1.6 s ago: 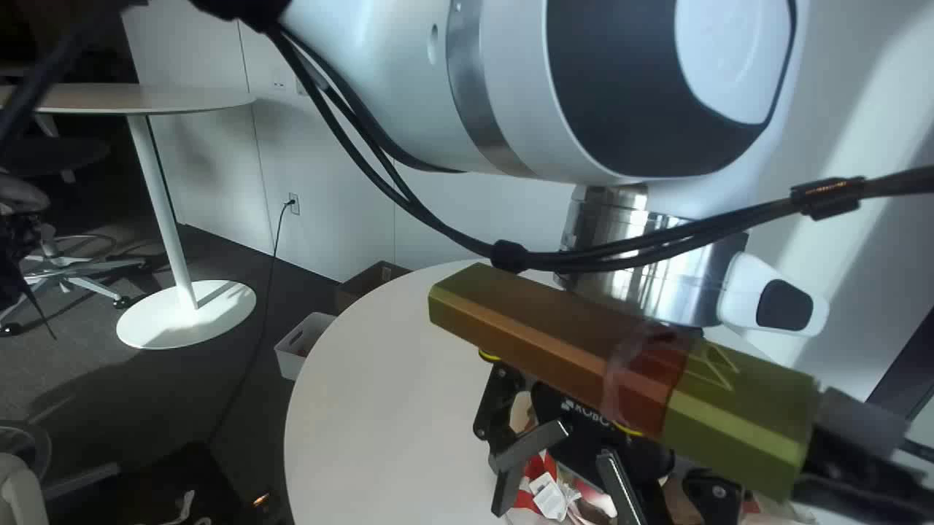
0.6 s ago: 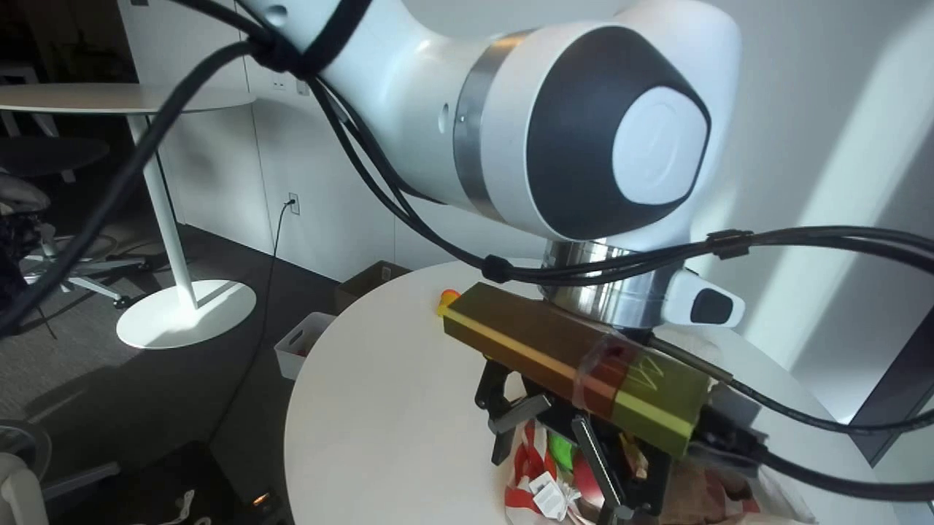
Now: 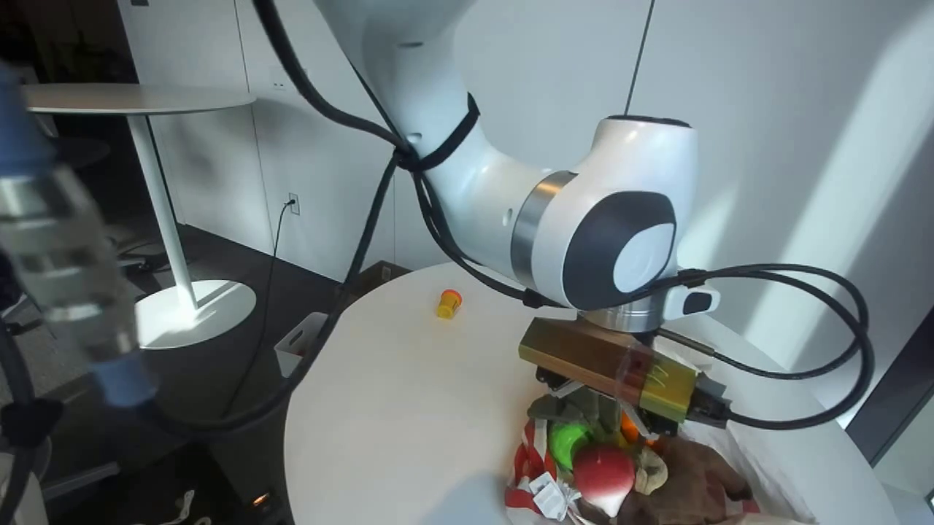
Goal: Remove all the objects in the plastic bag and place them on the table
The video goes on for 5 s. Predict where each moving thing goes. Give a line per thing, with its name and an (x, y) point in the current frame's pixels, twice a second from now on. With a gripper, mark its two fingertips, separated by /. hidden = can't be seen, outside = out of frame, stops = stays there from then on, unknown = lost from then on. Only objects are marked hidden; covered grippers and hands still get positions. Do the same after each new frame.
brown plush animal: (683, 487) (683, 487) (684, 492) (687, 502) (691, 495) (659, 441) (605, 360) (551, 278) (488, 315) (462, 347) (455, 353)
red and white plush radish: (600, 470) (603, 475) (608, 482) (615, 488) (626, 480) (603, 423) (554, 337) (505, 252) (456, 292) (426, 337) (413, 353)
bright green apple: (574, 445) (576, 447) (581, 448) (587, 451) stops
gripper: (633, 446)/(560, 414) (660, 478)/(590, 444) (666, 505)/(599, 468) (652, 498)/(622, 480) (651, 485)/(642, 480) (668, 425)/(656, 422) (627, 276)/(616, 278) (527, 227)/(519, 229) (471, 277)/(465, 278) (445, 313)/(426, 314) (488, 282)/(443, 281)

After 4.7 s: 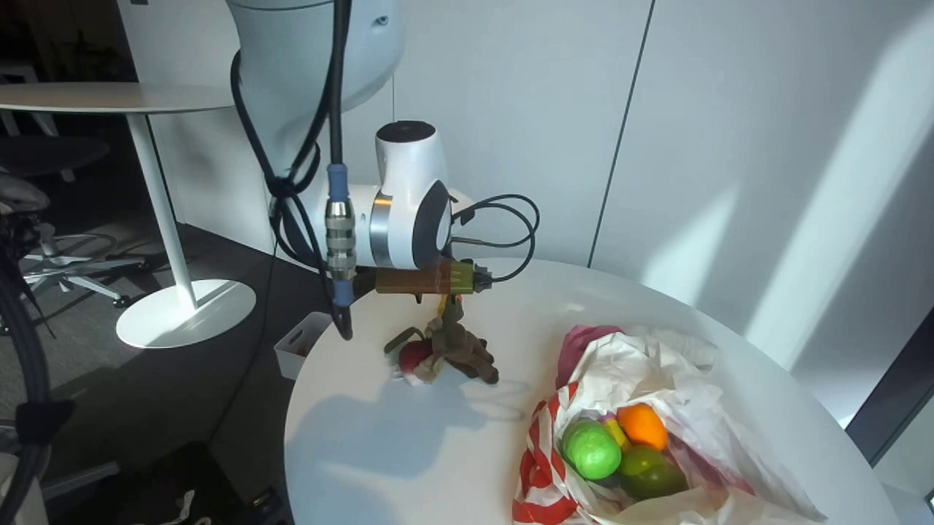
gripper: (450, 299)/(420, 299) (541, 292)/(488, 289) (624, 368)/(558, 350) (635, 418)/(570, 392) (652, 443)/(589, 411) (633, 454)/(576, 420) (624, 453)/(583, 427) (617, 445)/(590, 427) (610, 386)/(608, 385) (577, 377)/(558, 368) (595, 435)/(541, 407)

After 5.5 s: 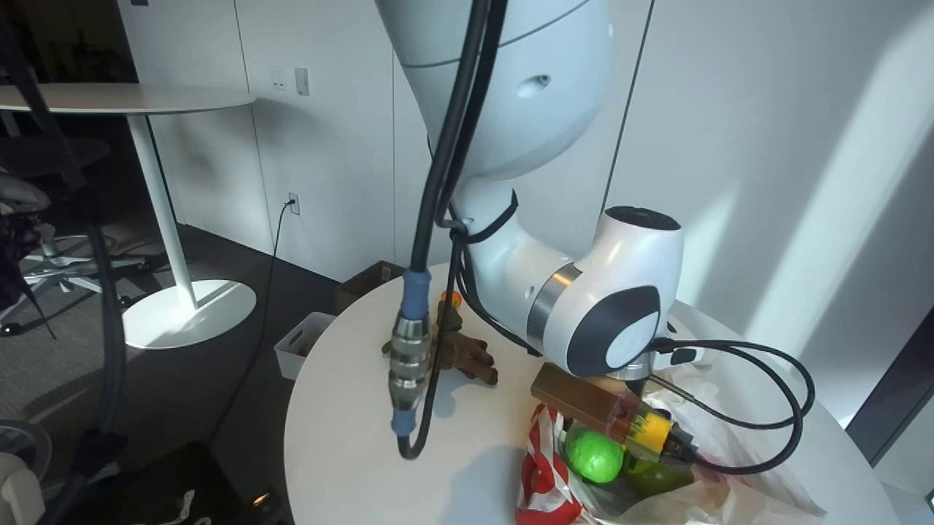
bright green apple: (594, 455) (596, 438) (598, 421) (577, 395) (515, 360) (514, 381) stops
gripper: (627, 461)/(567, 429) (632, 474)/(585, 444) (643, 460)/(599, 432) (589, 383)/(544, 368) (534, 353)/(494, 352) (531, 373)/(494, 372) (544, 366)/(494, 361) (623, 366)/(565, 351) (714, 459)/(637, 428) (692, 461)/(622, 443) (704, 483)/(636, 462)

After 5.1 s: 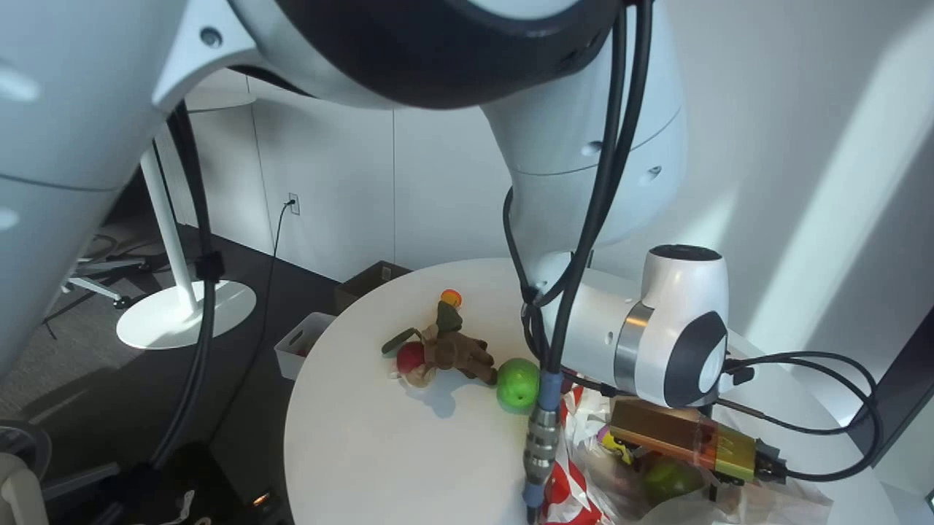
dark green mango: (671, 477) (659, 466) (657, 464) (629, 438) (557, 408) (489, 404) (490, 414) stops
gripper: (706, 493)/(637, 469) (691, 477)/(627, 455) (678, 471)/(630, 456) (667, 451)/(618, 437) (577, 406)/(528, 398) (503, 401)/(459, 402) (511, 410)/(471, 416) (515, 386)/(462, 391) (595, 381)/(530, 376) (660, 413)/(592, 404) (674, 423)/(610, 414)

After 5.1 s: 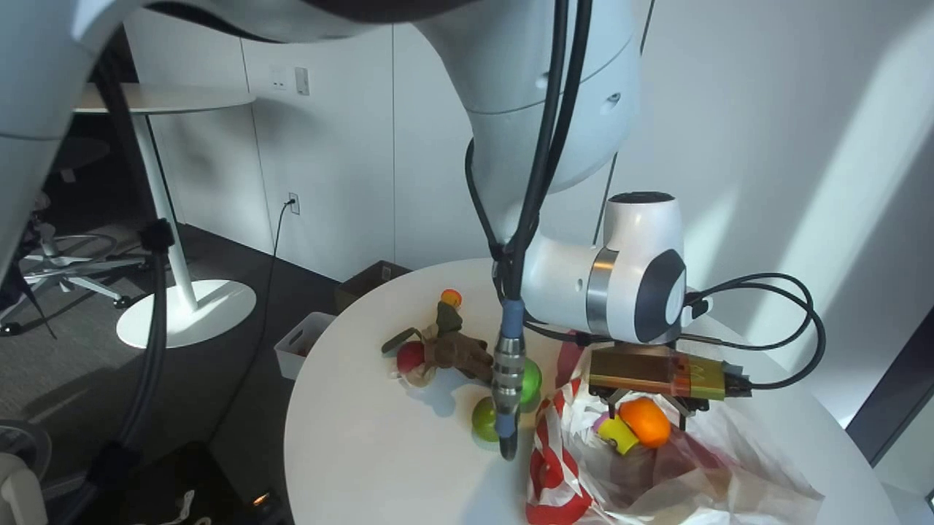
orange fruit: (644, 423) (648, 427) (652, 432) (633, 435) (566, 435) (509, 438) (490, 457) (472, 475) (457, 490) stops
gripper: (676, 425)/(612, 416) (675, 426)/(615, 418) (673, 430)/(630, 422) (680, 441)/(633, 432) (620, 429)/(568, 423) (537, 430)/(492, 436) (535, 453)/(489, 460) (589, 402)/(527, 413) (666, 402)/(602, 414) (644, 428)/(587, 439) (637, 421)/(583, 433)

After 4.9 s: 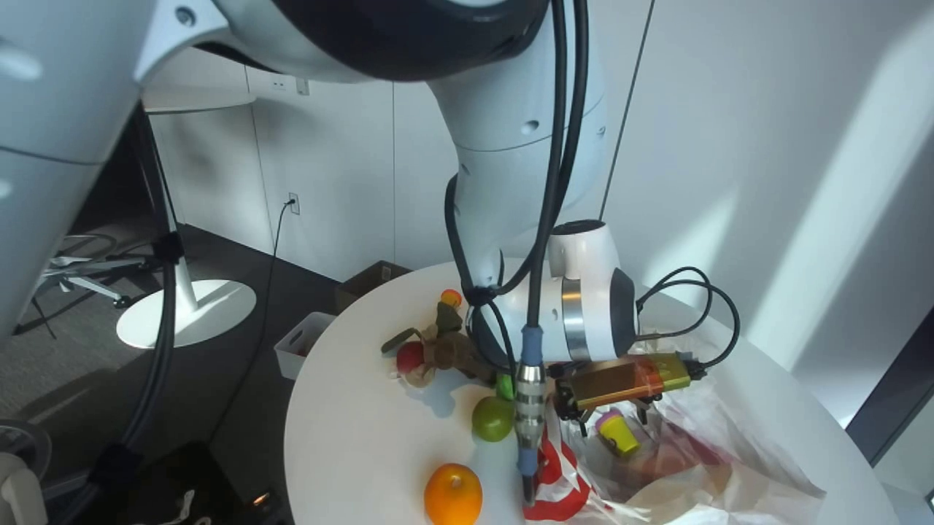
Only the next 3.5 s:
yellow tub with purple lid: (617, 432) (605, 431) (595, 427) (538, 423) (481, 418) (428, 415) (430, 429) (431, 443)
gripper: (636, 420)/(583, 432) (615, 432)/(577, 437) (602, 426)/(577, 431) (643, 435)/(611, 439) (517, 421)/(486, 428) (433, 410)/(406, 415) (442, 427)/(417, 433) (451, 434)/(415, 443)

